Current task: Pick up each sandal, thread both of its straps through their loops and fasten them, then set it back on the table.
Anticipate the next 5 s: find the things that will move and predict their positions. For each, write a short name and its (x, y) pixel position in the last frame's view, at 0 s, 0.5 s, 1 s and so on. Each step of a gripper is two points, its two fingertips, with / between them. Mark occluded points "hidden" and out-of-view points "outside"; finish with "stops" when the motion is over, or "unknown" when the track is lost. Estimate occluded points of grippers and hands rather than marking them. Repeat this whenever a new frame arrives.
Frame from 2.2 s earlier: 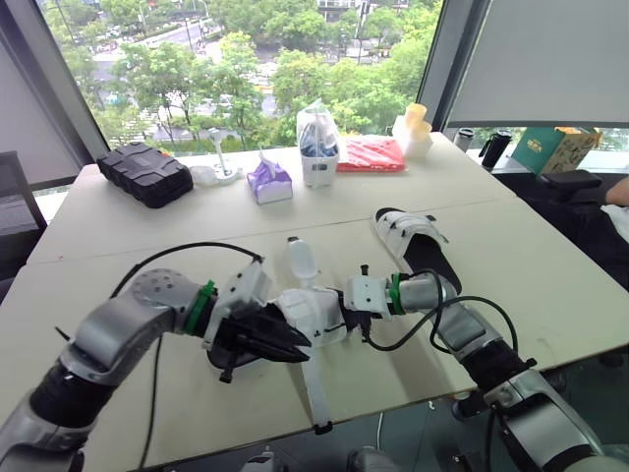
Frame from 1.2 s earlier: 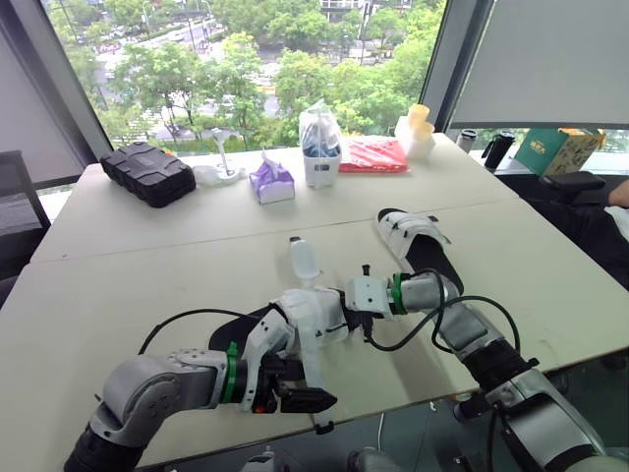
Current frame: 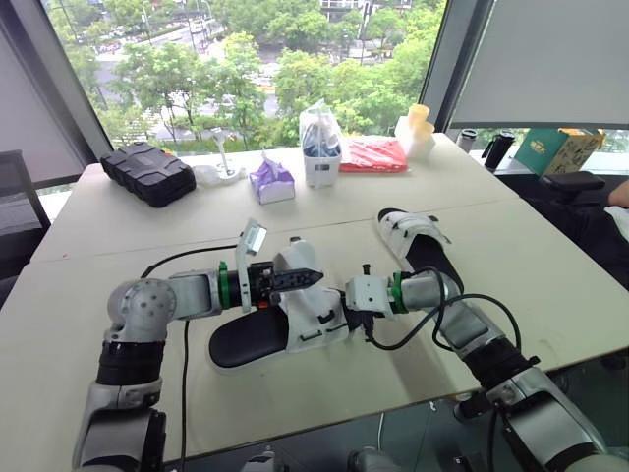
left gripper: (318, 276)/(324, 275) (309, 289)/(314, 288) (312, 299)/(319, 300) (313, 311)/(322, 320) (300, 335)/(312, 374) (297, 359)/(304, 401) (311, 348)/(324, 375) (309, 366)/(316, 370) (313, 397)/(319, 403) (320, 400)/(324, 409) (320, 356)/(325, 365)

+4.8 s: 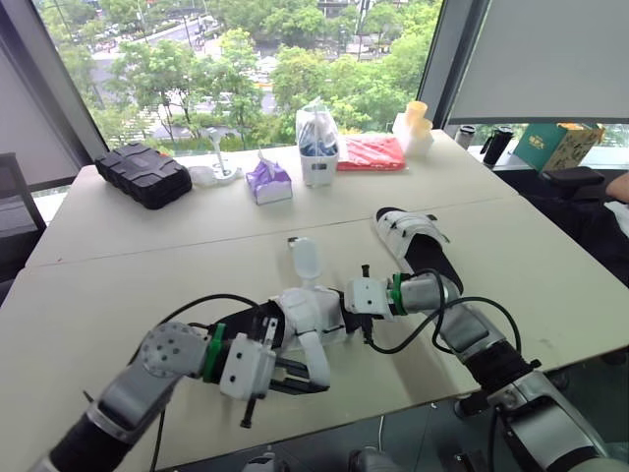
left gripper: (324, 377)/(329, 387) (313, 324)/(318, 330) (314, 293)/(319, 296) (310, 261)/(315, 262) (305, 245)/(309, 247) (296, 247)/(302, 249) (287, 248)/(294, 252) (279, 252)/(288, 259) (273, 259)/(285, 272) (266, 266)/(281, 286) (270, 252)/(290, 261)

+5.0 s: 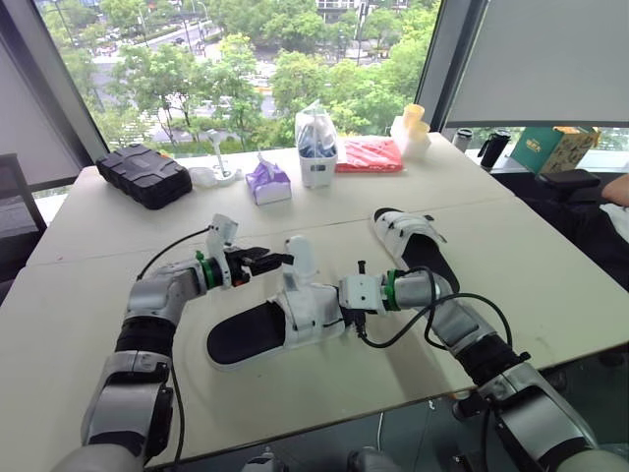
left gripper: (270, 250)/(291, 258) (264, 267)/(279, 280) (266, 261)/(284, 276) (272, 253)/(290, 268) (261, 260)/(279, 278) (278, 246)/(293, 251) (317, 235)/(324, 236) (318, 208)/(324, 209) (321, 236)/(327, 240) (331, 287)/(336, 297) (340, 331)/(316, 353)

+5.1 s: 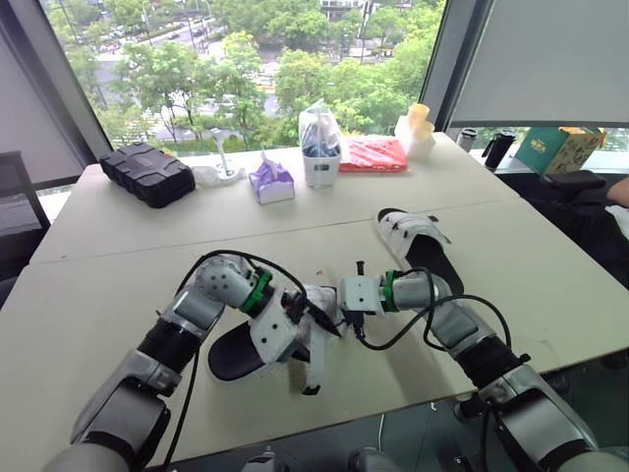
white and black strapped sandal: (286, 330) (284, 323) (282, 316) (281, 315) (281, 315) (284, 311) (286, 309) stops
left gripper: (341, 336)/(313, 361) (308, 311)/(289, 344) (274, 286)/(265, 328) (276, 301)/(275, 328) (288, 326)/(294, 331) (313, 324)/(324, 364) (331, 327)/(347, 358) (330, 313)/(337, 315) (323, 283)/(329, 284) (319, 290)/(325, 291) (316, 290)/(322, 293)

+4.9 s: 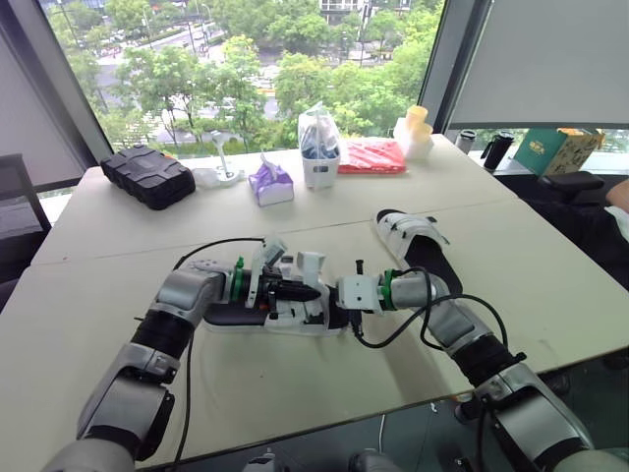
left gripper: (316, 291)/(321, 294) (317, 288)/(323, 291) (319, 287)/(325, 291) (317, 291)/(323, 295) (318, 302)/(323, 306) (318, 315)/(323, 321) (313, 306)/(316, 335) (298, 324)/(295, 381) (306, 332)/(307, 368) (313, 340)/(319, 355) (309, 361)/(315, 369)

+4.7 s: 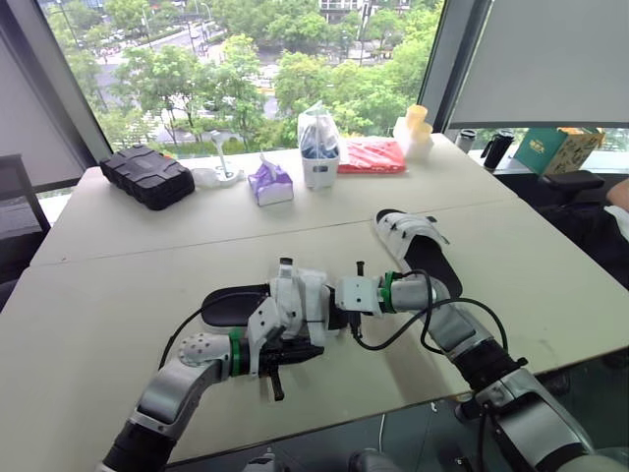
left gripper: (316, 343)/(324, 350) (303, 374)/(309, 382) (302, 335)/(306, 344) (307, 300)/(314, 309) (314, 283)/(322, 304) (321, 268)/(330, 305) (318, 249)/(328, 284) (316, 234)/(327, 268) (318, 234)/(328, 269) (300, 217)/(311, 252) (276, 210)/(283, 249)

